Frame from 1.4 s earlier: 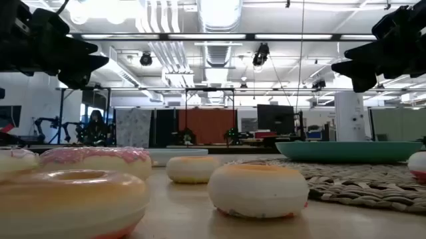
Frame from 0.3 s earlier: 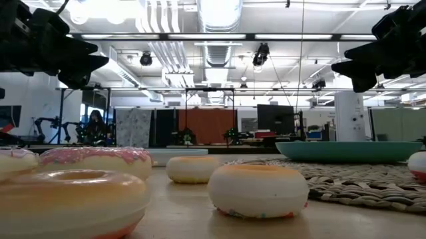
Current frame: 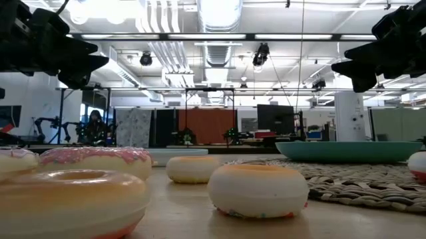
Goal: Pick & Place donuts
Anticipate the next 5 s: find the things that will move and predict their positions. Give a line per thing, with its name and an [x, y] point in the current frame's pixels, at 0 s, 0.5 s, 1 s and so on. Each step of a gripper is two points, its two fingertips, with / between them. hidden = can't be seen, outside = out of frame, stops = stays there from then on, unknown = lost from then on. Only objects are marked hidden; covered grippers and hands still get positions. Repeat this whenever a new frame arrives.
robot's right gripper: [343, 58]/[332, 68] [343, 54]/[333, 71] [329, 55]/[329, 76] [348, 37]/[350, 61] outside outside outside outside outside outside [391, 90]/[390, 91]

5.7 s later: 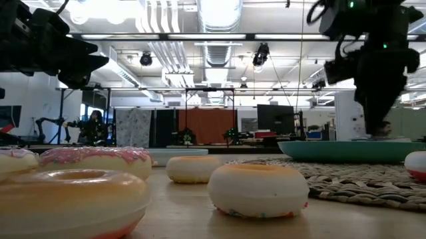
large pink sprinkled donut: [95, 166] [95, 166] [95, 166] [95, 166] [95, 166] [95, 166] [94, 166] [115, 157] [205, 115] [287, 110] [301, 126]
robot's left gripper: [105, 67]/[96, 59] [105, 68]/[96, 60] [105, 69]/[97, 61] [109, 60]/[107, 43] [106, 77]/[106, 60] [94, 70]/[89, 52] stops
robot's right gripper: [371, 131]/[369, 133] [334, 76]/[321, 86] [254, 51]/[256, 70] [203, 79]/[210, 95] [122, 103]/[137, 118] [106, 148]/[126, 148] [109, 156]/[130, 157] [116, 170]/[128, 171] [217, 110]/[218, 110] [293, 111]/[294, 111] [321, 141]/[323, 140]

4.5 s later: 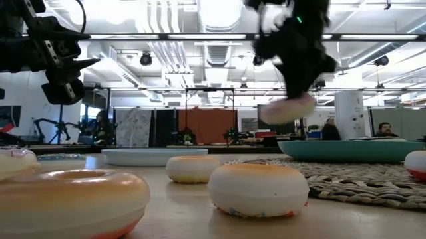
large pink sprinkled donut: [287, 110] [301, 126] [315, 142] [318, 145] stops
large lilac drizzled donut: [4, 167] [4, 167] [4, 167] [4, 167] [4, 167] [4, 167] [4, 167] [4, 167] [4, 167] [6, 159] [10, 139]
robot's left gripper: [94, 69]/[89, 51] [95, 69]/[89, 51] [95, 69]/[89, 51] [95, 69]/[89, 51] [98, 67]/[93, 49] [98, 27]/[92, 8] [102, 8]/outside outside outside outside outside
robot's right gripper: [293, 111]/[294, 111] [321, 141]/[323, 140] [312, 123]/[317, 122] [208, 75]/[212, 82] [185, 41]/[198, 52] [205, 30]/[218, 43] [259, 47]/[263, 51] [292, 35]/[294, 42] [304, 62]/[303, 65] [301, 62]/[301, 65] [301, 61]/[300, 63]

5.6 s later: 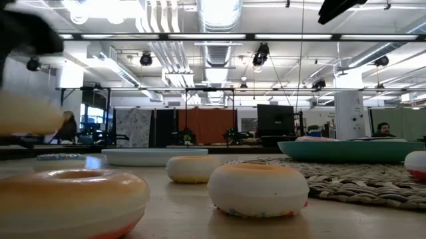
large lilac drizzled donut: [16, 114] [204, 66] [253, 84] [261, 48] [274, 44] [269, 56] [269, 59] [275, 54] [279, 56] [302, 77] [333, 109]
robot's left gripper: outside [207, 69]/[207, 69] [253, 82]/[254, 82] [263, 48]/[263, 48] [274, 46]/[274, 46] [272, 57]/[273, 57] [273, 56]/[273, 56] [279, 51]/[279, 51] [277, 52]/[280, 51] [265, 51]/[271, 50] [240, 69]/[245, 68]
robot's right gripper: [322, 17]/[321, 22] outside outside [321, 21]/[330, 35] [287, 25]/[297, 47] [277, 28]/[289, 51] [285, 33]/[298, 55] [275, 37]/[289, 59] [279, 42]/[286, 54] [310, 76]/[311, 77] [334, 98]/[335, 99]

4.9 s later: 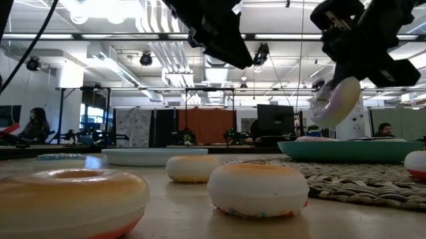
large dark-iced donut: [378, 146] [376, 145] [373, 145] [374, 145] [371, 145] stops
large pink sprinkled donut: [318, 145] [316, 145] [314, 145] [315, 146] [310, 147] stops
large lilac drizzled donut: [335, 103] [327, 134] [338, 130] [320, 121] [318, 134] [326, 137] [332, 135] stops
small blue sprinkled donut: [60, 164] [60, 164] [60, 164] [60, 164] [60, 164] [60, 164] [60, 164] [60, 164] [60, 164] [73, 163] [119, 142]
green plate: [352, 151] [347, 152] [345, 151] [347, 151] [341, 152] [339, 152] [343, 152] stops
robot's left gripper: [242, 67]/[248, 66] [229, 66]/[234, 65] [220, 70]/[226, 70] [199, 84]/[204, 85] [162, 87]/[166, 86] [154, 87]/[159, 86] [124, 104]/[122, 101] [79, 119]/[67, 117] [68, 155]/[56, 154] [77, 163]/[76, 163] [131, 125]/[131, 125]
robot's right gripper: [336, 93]/[337, 94] [328, 128]/[330, 129] [340, 119]/[350, 124] [319, 108]/[322, 110] [321, 126]/[323, 128] [334, 128]/[346, 134] [319, 100]/[325, 102] [322, 100]/[325, 102] [319, 99]/[324, 102] [319, 99]/[324, 102] [307, 86]/[314, 92]

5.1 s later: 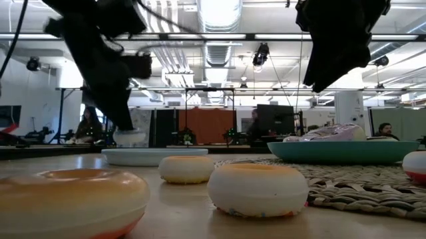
small blue sprinkled donut: [130, 137] [129, 152] hidden hidden hidden hidden hidden hidden hidden hidden hidden
large red-iced donut: [61, 207] [61, 207] [61, 207] [61, 207] [61, 207] [69, 191] [113, 126] [158, 60] [196, 12] [202, 28] [198, 35]
robot's left gripper: [131, 134]/[131, 134] [129, 142]/[128, 142] [131, 88]/[124, 82] [116, 95]/[83, 89] [79, 120]/outside [97, 218]/outside [84, 174]/[84, 175] outside [199, 6]/[199, 6] [205, 20]/[205, 20] [201, 25]/[201, 25]
robot's right gripper: [307, 86]/[315, 92] [306, 85]/[315, 91] [313, 83]/[319, 88] [320, 84]/[324, 91] [329, 88]/[330, 93] [330, 91]/[331, 95] [331, 98]/[333, 102] [277, 32]/[272, 49] [234, 18]/[230, 27] [215, 20]/[209, 27] [210, 24]/[208, 26]

